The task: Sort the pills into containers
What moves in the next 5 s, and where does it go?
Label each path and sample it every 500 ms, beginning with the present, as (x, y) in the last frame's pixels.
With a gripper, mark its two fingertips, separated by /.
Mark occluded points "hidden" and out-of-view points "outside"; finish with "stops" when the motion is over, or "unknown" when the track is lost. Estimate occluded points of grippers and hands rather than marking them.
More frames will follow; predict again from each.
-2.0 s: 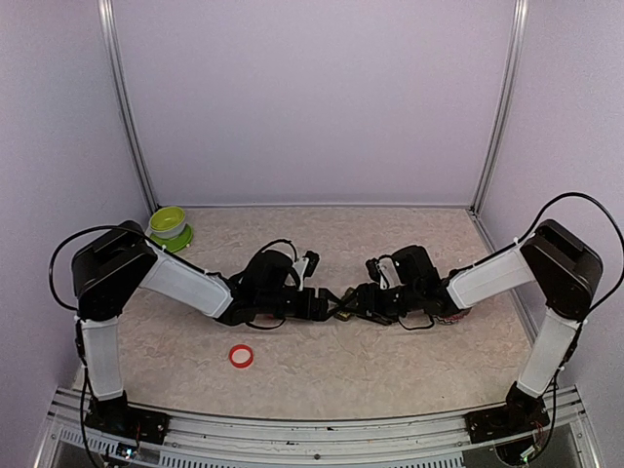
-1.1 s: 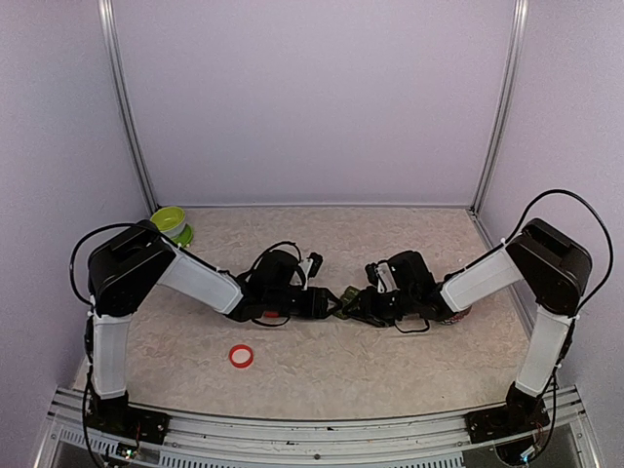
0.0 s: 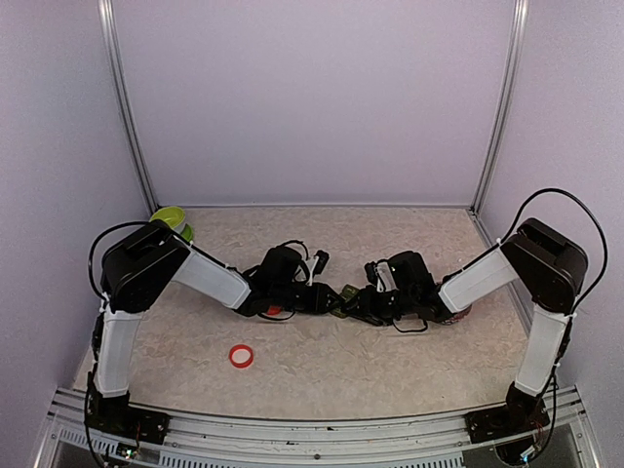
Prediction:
green pill organizer: (345, 301) (343, 299) (343, 298) (344, 299) (344, 299) (344, 299) (342, 301) (334, 306) (330, 309) stops
robot's left gripper: (336, 304)/(343, 304) (334, 301)/(340, 301) (334, 298)/(340, 298) (330, 299)/(346, 298) (325, 282)/(349, 281) (321, 268)/(349, 269) (265, 271)/(297, 271) (241, 273)/(274, 272) (229, 291)/(262, 290) (231, 356)/(268, 364) (233, 355)/(259, 361)
robot's right gripper: (343, 310)/(349, 313) (344, 308)/(347, 310) (340, 309)/(344, 311) (343, 306)/(351, 310) (347, 292)/(363, 297) (352, 274)/(372, 279) (343, 290)/(361, 294) (336, 306)/(352, 308) (336, 311)/(355, 307) (332, 320)/(353, 309) (332, 320)/(353, 309)

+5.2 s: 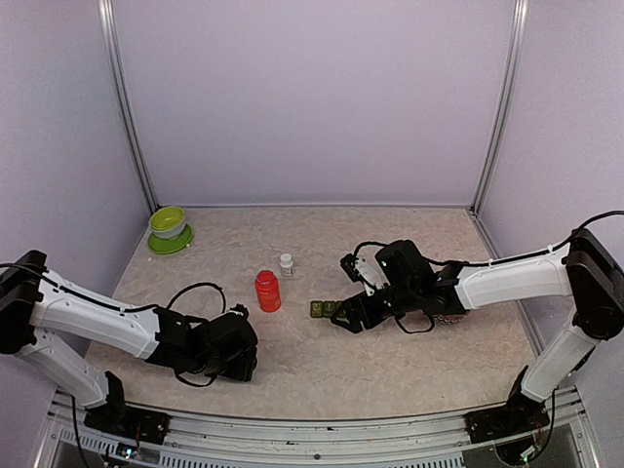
red bottle cap: hidden hidden (265, 358) (277, 369) (289, 381) (301, 392) (299, 395) (298, 395) (295, 394) (290, 376) (289, 342)
robot's left gripper: (230, 357)/(255, 363) (238, 360)/(243, 362) (270, 361)/(271, 362) (291, 379)/(291, 380) (300, 393)/(300, 395) (302, 397)/(302, 398) (301, 396)/(301, 397) (299, 397)/(298, 398) (296, 377)/(287, 395) (248, 292)/(263, 317) (238, 306)/(270, 343)
robot's right gripper: (332, 320)/(352, 309) (331, 319)/(352, 309) (313, 341)/(324, 317) (340, 376)/(329, 332) (321, 391)/(304, 358) (318, 402)/(303, 379) (313, 399)/(302, 384) (309, 398)/(301, 387) (307, 393)/(302, 384) (300, 371)/(298, 363) (302, 339)/(303, 334)

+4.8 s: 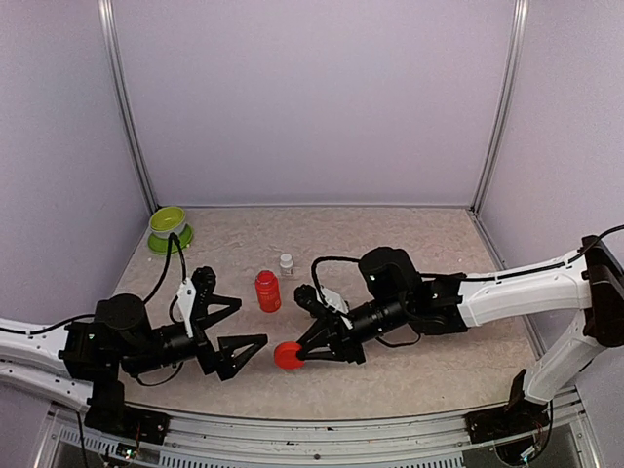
red bottle cap: (289, 355) (290, 311) (288, 305) (288, 291) (284, 294) (282, 298) (281, 299) (274, 292) hidden hidden hidden
robot's left gripper: (240, 302)/(266, 337) (239, 304)/(276, 343) (252, 282)/(285, 319) (271, 285)/(296, 323) (272, 281)/(295, 314) (272, 281)/(292, 309) (274, 283)/(293, 309) (271, 284)/(288, 303) (227, 286)/(248, 295) (221, 311)/(240, 317) (225, 313)/(254, 320)
robot's right gripper: (299, 353)/(299, 347) (298, 310)/(301, 307) (295, 303)/(299, 300) (295, 289)/(299, 288) (291, 294)/(294, 292) (288, 297)/(292, 295) (288, 297)/(291, 295) (283, 299)/(295, 292) (286, 297)/(305, 277) (292, 302)/(311, 277) (300, 300)/(320, 275)

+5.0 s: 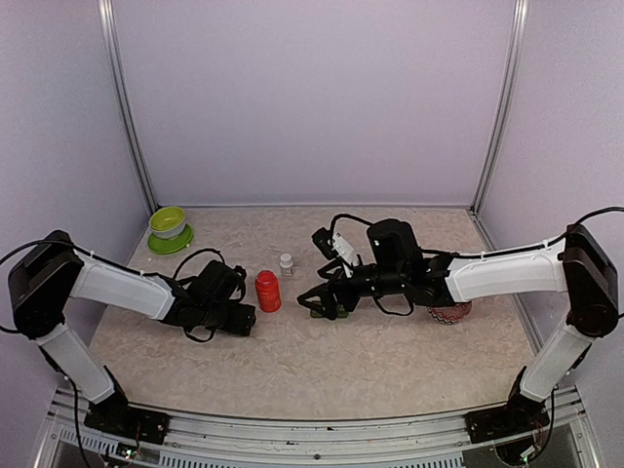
red pill bottle: (268, 292) (268, 292) (268, 292) (266, 290) (292, 273) (318, 290) (316, 300) (320, 305) (323, 302) (329, 294) (336, 286)
robot's left gripper: (226, 313)/(254, 320) (230, 278)/(264, 288) (251, 275)/(282, 286) (257, 283)/(274, 290) (274, 266)/(290, 274) (312, 282)/(322, 294) (311, 285)/(315, 307) (317, 290)/(319, 316) (318, 288)/(319, 315) (319, 285)/(320, 324) (288, 272)/(304, 305)
robot's right gripper: (300, 301)/(319, 275) (307, 300)/(326, 274) (320, 308)/(338, 281) (323, 308)/(341, 282) (330, 317)/(343, 285) (341, 314)/(344, 278) (338, 314)/(331, 293) (334, 308)/(315, 299) (329, 314)/(310, 308) (324, 318)/(310, 316) (336, 302)/(325, 289)

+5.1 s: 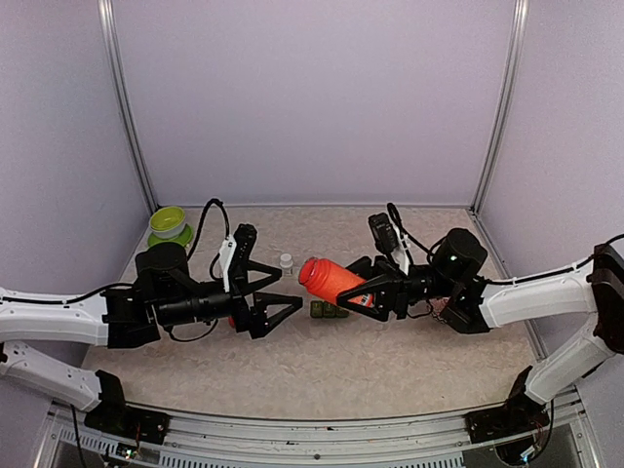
red bottle cap: (239, 318) (239, 318) hidden hidden hidden hidden hidden hidden hidden hidden (290, 298)
red pill bottle: (336, 286) (348, 294) (356, 298) (358, 299) (358, 300) (358, 300) (357, 302) (356, 303) (354, 306) (352, 311) (350, 315)
robot's left gripper: (281, 273)/(301, 301) (225, 292)/(259, 297) (214, 310)/(249, 318) (226, 309)/(256, 317) (232, 313)/(254, 319) (234, 313)/(253, 318) (231, 313)/(253, 319) (228, 312)/(253, 319) (233, 318)/(252, 323) (247, 316)/(265, 322) (287, 296)/(300, 303)
robot's right gripper: (337, 299)/(327, 284) (344, 310)/(343, 291) (352, 310)/(351, 291) (353, 313)/(352, 294) (353, 314)/(352, 295) (353, 314)/(352, 296) (352, 316)/(351, 297) (351, 317)/(350, 299) (349, 320)/(348, 302) (348, 323)/(347, 305) (344, 332)/(343, 310)

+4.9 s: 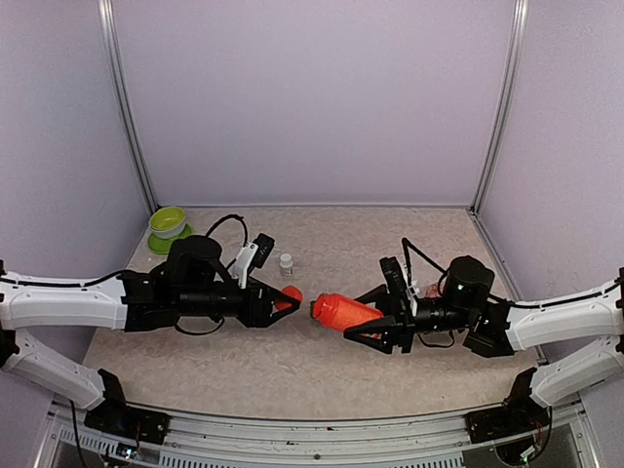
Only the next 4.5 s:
red bottle cap: (289, 298) (303, 299) (310, 296) (317, 303) (320, 303) (321, 301) (319, 310) (318, 317) (315, 302) (312, 288)
red pill bottle: (350, 316) (354, 312) (352, 313) (350, 315) (349, 314) (348, 312) (348, 321) (347, 329) (343, 316) (339, 303)
robot's left gripper: (283, 297)/(297, 304) (303, 300)/(310, 307) (307, 290)/(311, 296) (317, 299)/(321, 305) (319, 299)/(325, 302) (319, 301)/(328, 300) (322, 304)/(327, 311) (319, 313)/(325, 337) (307, 299)/(314, 315) (306, 292)/(316, 303)
robot's right gripper: (345, 332)/(343, 310) (349, 328)/(349, 304) (347, 331)/(347, 306) (345, 334)/(345, 308) (342, 329)/(345, 304) (339, 328)/(346, 303) (341, 336)/(345, 311) (341, 348)/(341, 325) (336, 325)/(340, 302) (328, 319)/(336, 298)

